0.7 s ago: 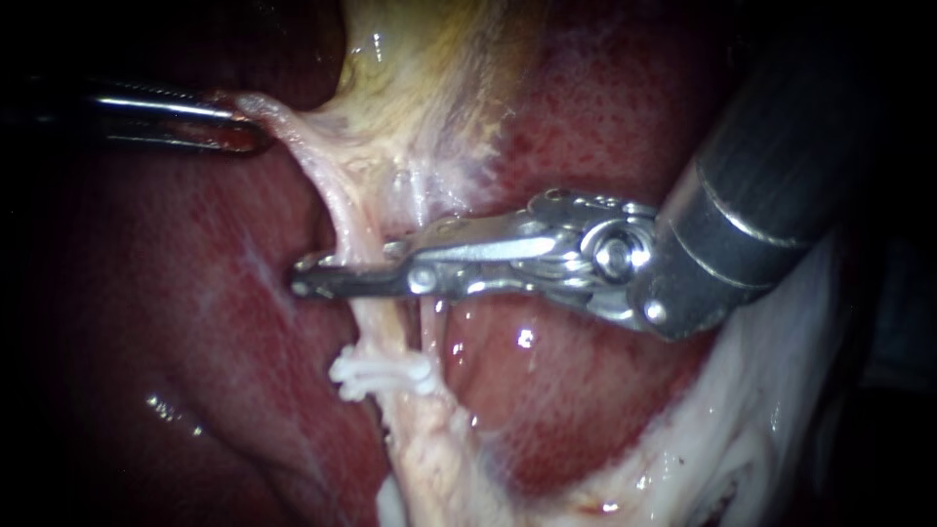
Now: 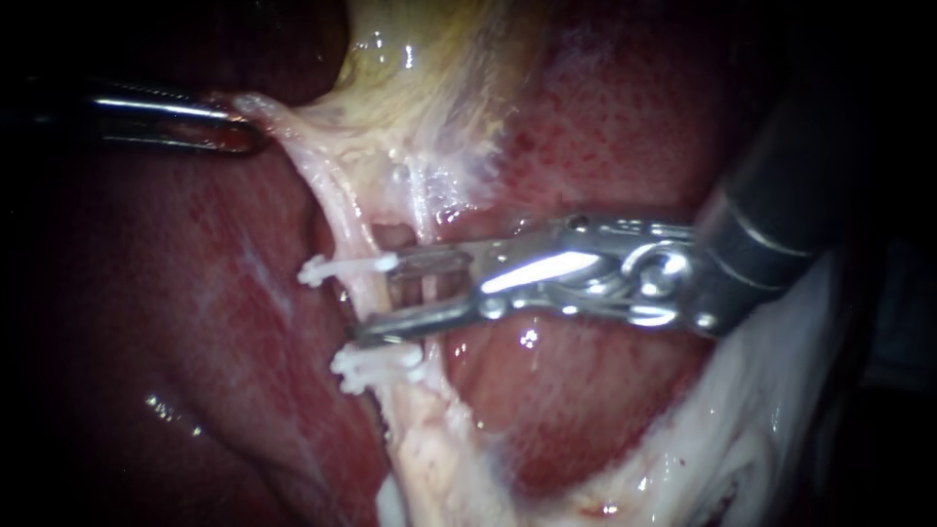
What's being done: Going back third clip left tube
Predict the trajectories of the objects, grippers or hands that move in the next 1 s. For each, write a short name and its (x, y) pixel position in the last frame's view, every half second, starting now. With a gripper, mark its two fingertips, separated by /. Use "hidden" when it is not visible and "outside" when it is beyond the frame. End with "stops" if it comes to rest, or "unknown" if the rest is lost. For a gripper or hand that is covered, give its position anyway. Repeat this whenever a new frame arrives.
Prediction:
right gripper: (367, 263)/(353, 335) (517, 247)/(514, 345) (564, 249)/(562, 349)

